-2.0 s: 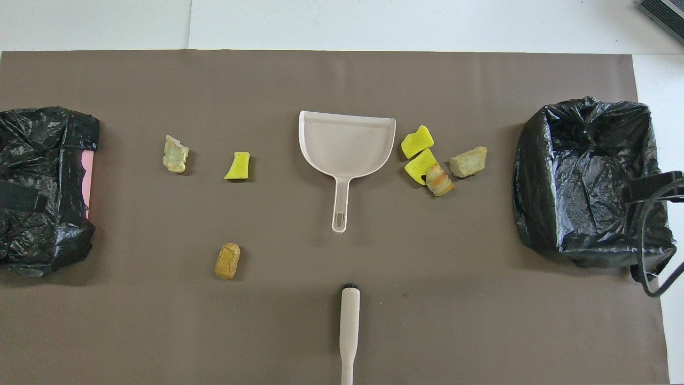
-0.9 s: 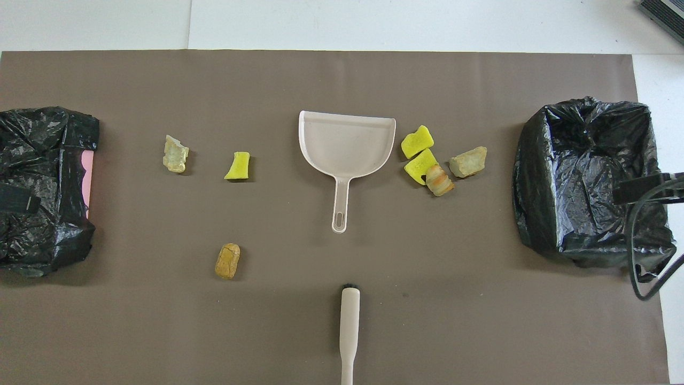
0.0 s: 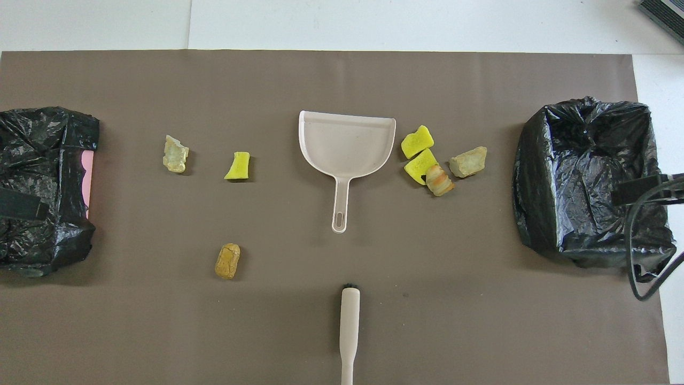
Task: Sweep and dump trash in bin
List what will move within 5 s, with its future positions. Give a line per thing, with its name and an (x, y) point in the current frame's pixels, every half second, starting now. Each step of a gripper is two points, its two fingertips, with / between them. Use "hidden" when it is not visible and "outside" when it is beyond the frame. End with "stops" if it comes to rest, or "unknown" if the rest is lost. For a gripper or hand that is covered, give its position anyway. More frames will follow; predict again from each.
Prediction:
beige hand brush: (349, 340) (349, 340) (349, 340) (349, 340) (349, 340) (349, 340) (349, 340) (346, 338) (327, 334) (269, 319) (204, 252)
robot's left gripper: (40, 212)/outside (75, 229)/(7, 217) (180, 278)/(118, 261) (282, 325)/(227, 314) (324, 355)/(274, 345) (362, 378)/(318, 370) outside/(328, 381) (356, 381)/(339, 379) (335, 381)/(323, 380) (279, 357)/(266, 359) (207, 270)/(194, 271)
robot's right gripper: (679, 195)/(617, 198) (677, 197)/(616, 199) (652, 194)/(592, 196) (582, 154)/(529, 153) (458, 148)/(416, 143) (397, 163)/(357, 159) (368, 177)/(329, 174) (364, 204)/(326, 200) (354, 208)/(331, 206) (355, 201)/(342, 202) (403, 214)/(391, 222)

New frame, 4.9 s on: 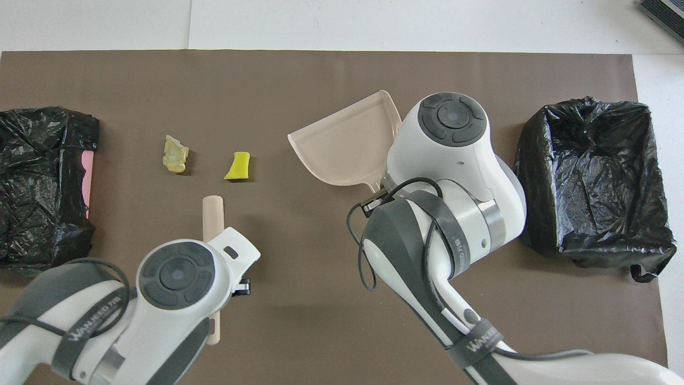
beige dustpan: (352, 147) (346, 192) (336, 223) (323, 229) stops
beige hand brush: (214, 265) (161, 195) (134, 149) (162, 151) (217, 178) (268, 220) (281, 231) (215, 247) (203, 273) (237, 262) (280, 262)
pale crumpled scrap: (175, 154) (175, 154) (175, 154) (186, 160) (216, 179) hidden hidden (269, 228) (269, 228) (274, 227) (308, 206)
small yellow sponge piece: (238, 167) (238, 167) (238, 167) (238, 167) (255, 178) (319, 220) (340, 235) (340, 235) (340, 235) (340, 235) (339, 218)
brown nugget: hidden hidden (228, 261) (228, 261) (228, 261) hidden hidden (228, 261) (228, 261) (256, 252) (307, 238)
robot's left gripper: (218, 287)/(205, 288) (156, 211)/(144, 212) (130, 170)/(118, 170) (157, 172)/(146, 169) (212, 199)/(202, 195) (267, 247)/(258, 242) (277, 252)/(266, 249) (219, 270)/(206, 271) (216, 294)/(204, 299) (249, 281)/(238, 284) (285, 286)/(274, 286)
robot's right gripper: (397, 206)/(384, 213) (405, 229)/(398, 242) (398, 244)/(395, 257) (386, 249)/(381, 262) stops

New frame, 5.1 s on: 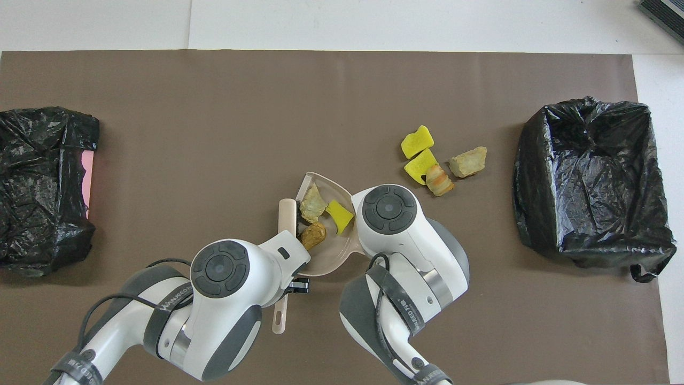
beige dustpan: (322, 228) (322, 228) (338, 218) (459, 187) (562, 168) (623, 162) (648, 172) (649, 183) (661, 181) (663, 191) (608, 178)
beige hand brush: (284, 262) (268, 258) (250, 261) (291, 302) (314, 334) (321, 342) stops
pale crumpled scrap: (312, 203) (317, 201) (333, 191) (452, 155) (552, 138) (605, 132) (616, 150) (582, 178) (584, 177) (589, 174) hidden
small yellow sponge piece: (339, 216) (342, 216) (359, 207) (480, 176) (585, 158) (645, 145) (655, 153) (625, 169) (617, 175) (598, 202) hidden
brown nugget: (312, 236) (321, 235) (335, 225) (454, 196) (556, 180) (616, 173) (614, 194) (576, 211) stops
robot's left gripper: (290, 286)/(278, 285) (274, 281)/(263, 281) (256, 285)/(244, 284) (296, 327)/(284, 328) (327, 373)/(315, 374) (332, 383)/(320, 384) (341, 378)/(314, 381) (335, 311)/(287, 309) (250, 217)/(195, 209) (116, 178)/(50, 169) (56, 185)/outside
robot's right gripper: (386, 249)/(380, 262) (386, 249)/(380, 262) (404, 243)/(398, 255) (539, 218)/(533, 233) (665, 208)/(658, 222) outside outside outside outside outside outside

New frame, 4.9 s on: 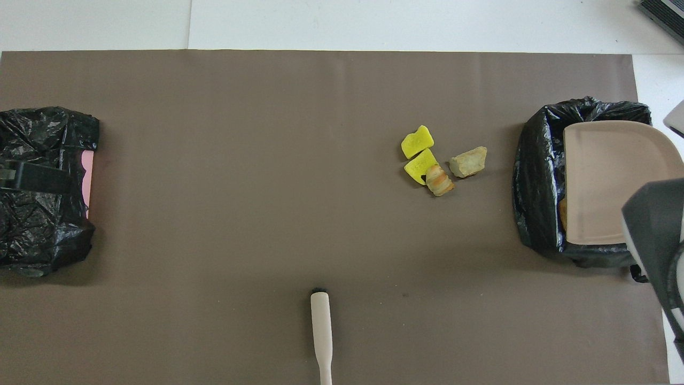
beige dustpan: (632, 183) (505, 155) (395, 145) (344, 137) (312, 143) stops
robot's left gripper: (63, 184)/outside (46, 189)/outside (50, 190)/outside (46, 191)/outside (44, 203)/outside (43, 200)/outside (42, 198)/outside (44, 197)/outside (83, 174)/(16, 162) (210, 162)/(157, 151) (295, 171)/(250, 165)
robot's right gripper: outside (583, 191)/(573, 206) (442, 213)/(426, 219) (358, 200)/(343, 200) (323, 205)/(310, 206) (326, 199)/(313, 199) (330, 202)/(311, 203) (345, 196)/(306, 197) (364, 213)/(319, 215) (356, 287)/(312, 292) (347, 360)/(303, 366)

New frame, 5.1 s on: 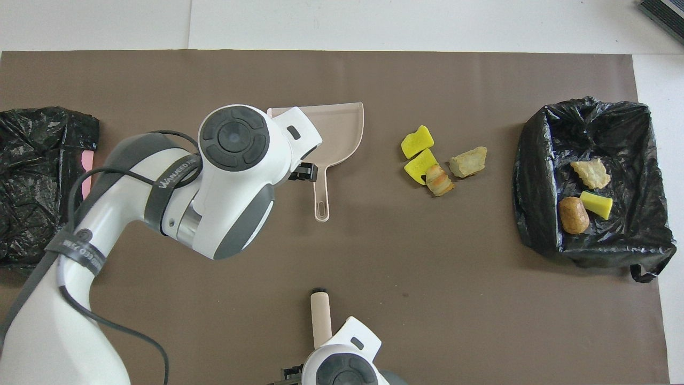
beige dustpan: (316, 143) (316, 143) (316, 143) (317, 143) (320, 142) (309, 148) (321, 171) (326, 175) (328, 182) (329, 192) (329, 196)
beige hand brush: (323, 343) (323, 343) (323, 343) (325, 342) (337, 330) (397, 296) (467, 229) (511, 164) (497, 168) (469, 176) (430, 186)
heart-shaped yellow sponge piece: (417, 141) (417, 141) (417, 141) (417, 141) (417, 141) (417, 141) (417, 141) (417, 141) (417, 141) (417, 142) (393, 144)
notched yellow sponge piece: (420, 166) (420, 166) (420, 166) (420, 166) (420, 166) (420, 166) (420, 166) (420, 166) (420, 166) (412, 166) (386, 167)
orange-striped bread piece: (438, 180) (438, 180) (438, 180) (438, 180) (438, 180) (438, 180) (438, 180) (438, 180) (438, 180) (422, 190) (396, 208)
pale tan chunk: (468, 161) (468, 161) (468, 161) (468, 161) (468, 161) (468, 161) (468, 161) (468, 161) (462, 164) (441, 173) (404, 183)
robot's left gripper: (302, 174)/(259, 168) (337, 192)/(298, 188) (331, 188)/(304, 186) (329, 188)/(306, 187) (319, 184)/(305, 182) (284, 190)/(272, 182) (274, 193)/(269, 180) (275, 192)/(271, 178) (275, 199)/(272, 186) (277, 209)/(274, 196) (276, 213)/(273, 200)
robot's right gripper: (344, 366)/(301, 372) (352, 383)/outside (350, 384)/outside outside (346, 368)/(334, 370) (406, 326)/(393, 327) (473, 261)/(461, 261) (526, 191)/(513, 192) (519, 186)/(508, 190) (485, 197)/(474, 200) (442, 208)/(432, 210)

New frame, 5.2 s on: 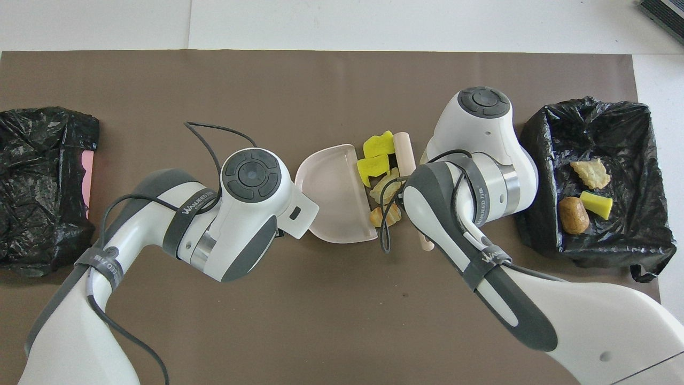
beige dustpan: (329, 197) (329, 197) (329, 195) (328, 194) (328, 194) (328, 193) (326, 189) (326, 189) (325, 189) (318, 188) (313, 189)
beige hand brush: (413, 189) (363, 194) (406, 216) (428, 234) (392, 231) (385, 211) (431, 184) (405, 178) (373, 186) (375, 190) (381, 196)
heart-shaped yellow sponge piece: (378, 144) (343, 153) (353, 151) (360, 150) (360, 150) (358, 149) (356, 148) (345, 151) (329, 158) stops
notched yellow sponge piece: (373, 168) (330, 173) (337, 171) (343, 170) (340, 169) (329, 166) (325, 163) (320, 167) (310, 174) stops
orange-striped bread piece: (386, 215) (379, 217) (382, 216) (381, 215) (368, 212) (347, 205) (345, 200) (344, 200) (343, 200) (340, 202) (336, 204)
pale tan chunk: (387, 187) (353, 197) (351, 198) (349, 199) (344, 198) (326, 195) (324, 190) (323, 194) (320, 199) (316, 202) (311, 203)
robot's left gripper: (276, 213)/(273, 200) (275, 213)/(273, 199) (275, 211)/(273, 197) (275, 211)/(273, 197) (275, 211)/(272, 198) (275, 211)/(272, 198) (275, 212)/(271, 199) (275, 212)/(271, 199) (275, 212)/(271, 199) (270, 209)/(266, 196) (261, 205)/(258, 191)
robot's right gripper: (420, 212)/(410, 213) (369, 219)/(359, 218) (408, 228)/(396, 227) (446, 266)/(435, 266) (392, 258)/(381, 258) (391, 242)/(380, 243) (452, 203)/(442, 209) (421, 186)/(412, 192) (389, 207)/(380, 213) (390, 210)/(379, 213) (399, 222)/(387, 224)

